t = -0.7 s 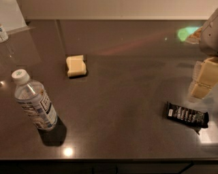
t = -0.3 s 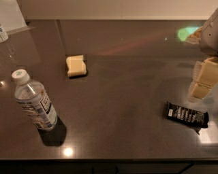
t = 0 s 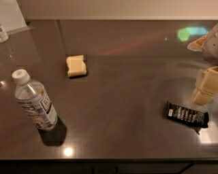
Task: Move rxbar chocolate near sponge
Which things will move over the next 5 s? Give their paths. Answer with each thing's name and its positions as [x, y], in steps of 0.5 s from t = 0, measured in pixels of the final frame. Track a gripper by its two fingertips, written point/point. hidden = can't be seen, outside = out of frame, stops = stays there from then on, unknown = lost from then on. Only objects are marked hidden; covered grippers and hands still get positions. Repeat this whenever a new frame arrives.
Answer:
black chocolate RXBAR: [187, 116] [187, 116] [187, 116] [187, 116] [187, 116] [187, 116] [185, 113] [182, 109] [178, 105] [160, 95] [139, 83]
robot gripper: [188, 48]/[194, 106] [191, 61]/[194, 118] [192, 72]/[193, 127] [190, 81]/[192, 135] [190, 86]/[190, 140] [185, 98]/[184, 130] [181, 100]/[180, 121] [178, 97]/[177, 113] [175, 94]/[174, 105] [155, 83]/[156, 87] [135, 71]/[136, 75]

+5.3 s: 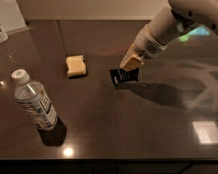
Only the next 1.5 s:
black chocolate RXBAR: [124, 75] [114, 72] [106, 70] [105, 71]
robot gripper: [120, 65]/[121, 68] [109, 61]/[111, 65] [102, 60]/[103, 63] [101, 60]/[103, 63]

